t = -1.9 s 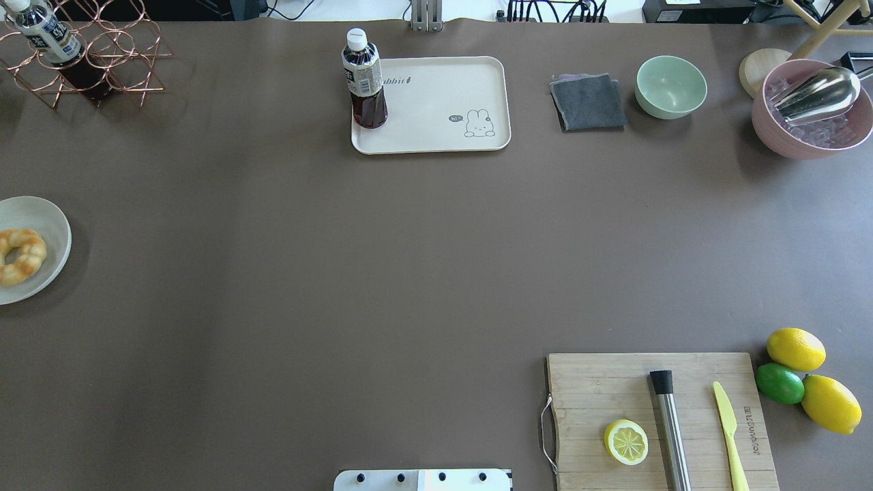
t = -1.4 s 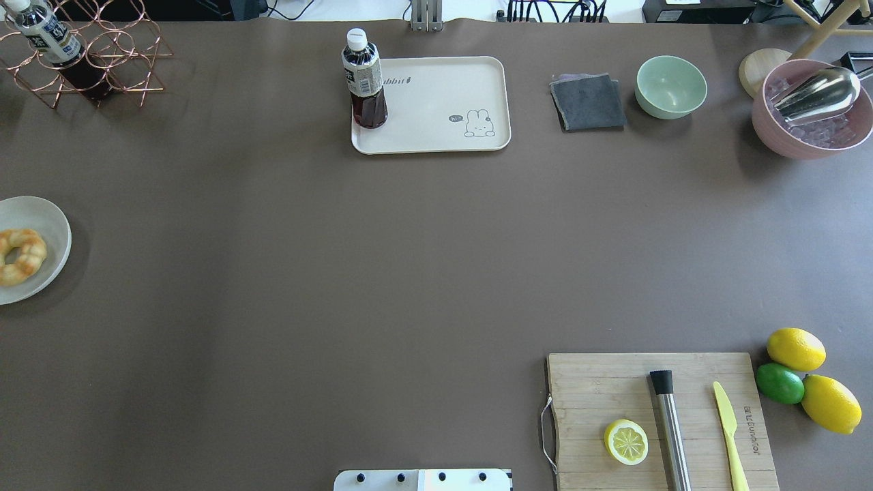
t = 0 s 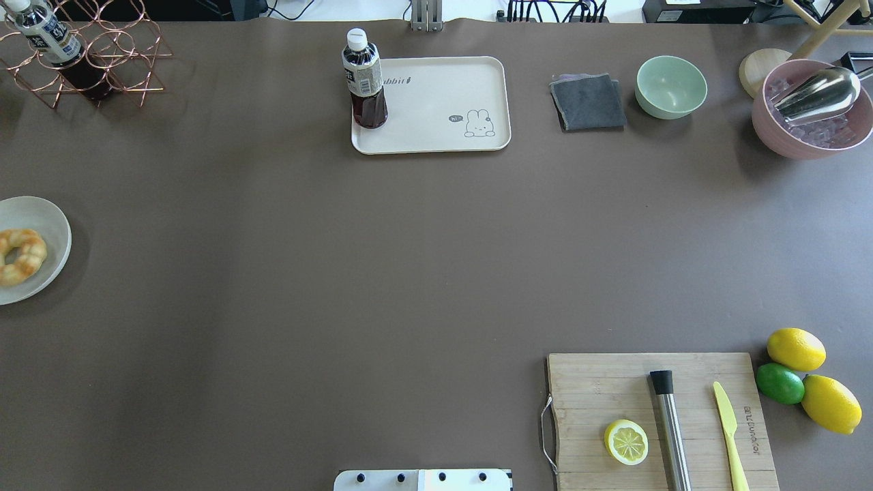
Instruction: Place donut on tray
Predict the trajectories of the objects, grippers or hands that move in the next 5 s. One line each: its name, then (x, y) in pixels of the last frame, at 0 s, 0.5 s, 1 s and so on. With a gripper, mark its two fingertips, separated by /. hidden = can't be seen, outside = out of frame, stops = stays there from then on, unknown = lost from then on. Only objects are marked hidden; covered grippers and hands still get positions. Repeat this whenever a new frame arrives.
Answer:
white round plate: (10, 251) (10, 251) (10, 251) (10, 251) (10, 251) (10, 251) (19, 249) (65, 218) (153, 182) (269, 188) (377, 189)
golden twisted donut: (15, 256) (15, 256) (15, 256) (15, 256) (13, 255) (2, 250) (24, 253) (75, 223) (161, 186) (275, 189) (377, 187)
robot's left gripper: outside outside outside outside outside outside outside (9, 218)/(11, 218) (95, 188)/(96, 188) (213, 214)/(214, 213) (318, 213)/(320, 212)
robot's right gripper: outside outside outside outside outside outside outside outside outside (776, 171)/(828, 174) (654, 195)/(705, 198)

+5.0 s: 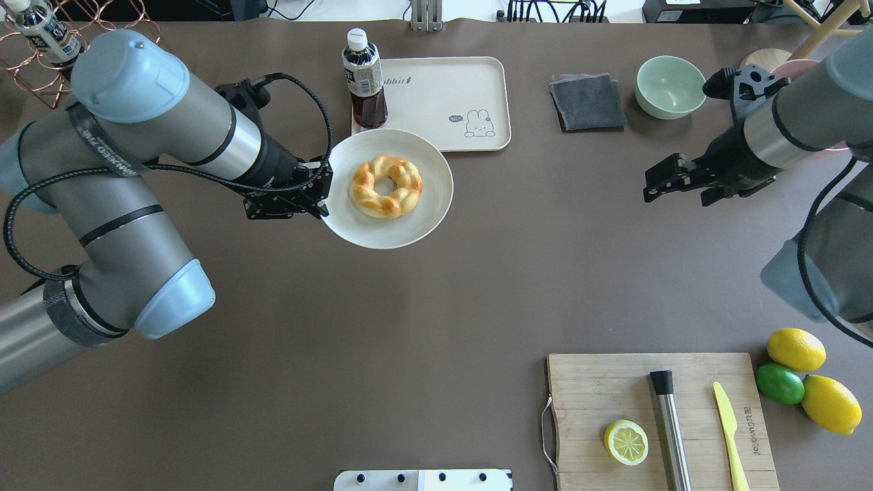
white round plate: (386, 188) (429, 202) (445, 214) (449, 214) (453, 216) (457, 217) (456, 220) (454, 199) (449, 151) (445, 104) (451, 94)
golden twisted donut: (386, 187) (426, 199) (445, 211) (449, 211) (453, 213) (457, 214) (457, 217) (455, 197) (452, 150) (449, 104) (453, 95)
robot's left gripper: (325, 214)/(327, 213) (366, 230)/(368, 229) (383, 243)/(385, 242) (387, 244)/(389, 242) (392, 242)/(394, 241) (394, 241)/(396, 240) (388, 245)/(404, 235) (351, 243)/(402, 209) (307, 230)/(358, 196) (279, 229)/(332, 199) (263, 232)/(318, 204)
robot's right gripper: (643, 197)/(694, 201) (549, 225)/(601, 233) (503, 231)/(555, 243) (503, 229)/(551, 240) (510, 232)/(535, 238) (518, 235)/(520, 236) (518, 235)/(520, 236) (523, 226)/(525, 226) (508, 162)/(509, 163) (492, 129)/(493, 130) (489, 123)/(490, 124)

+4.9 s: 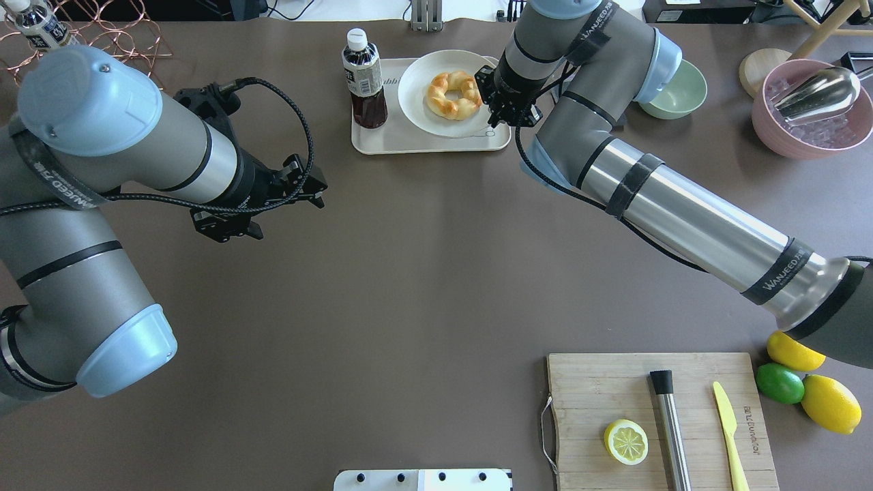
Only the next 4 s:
robot's left gripper: (263, 232)/(319, 204) (262, 231)/(318, 203) (263, 233)/(319, 205) (259, 230)/(316, 205) (199, 192)/(262, 182) (98, 162)/(161, 169) outside/(16, 171) outside outside
robot's right gripper: (490, 123)/(492, 124) (484, 120)/(485, 121) (476, 123)/(477, 124) (460, 95)/(480, 115) (493, 88)/(537, 115) (605, 113)/(660, 124) (743, 137)/(802, 132) (872, 149)/outside outside

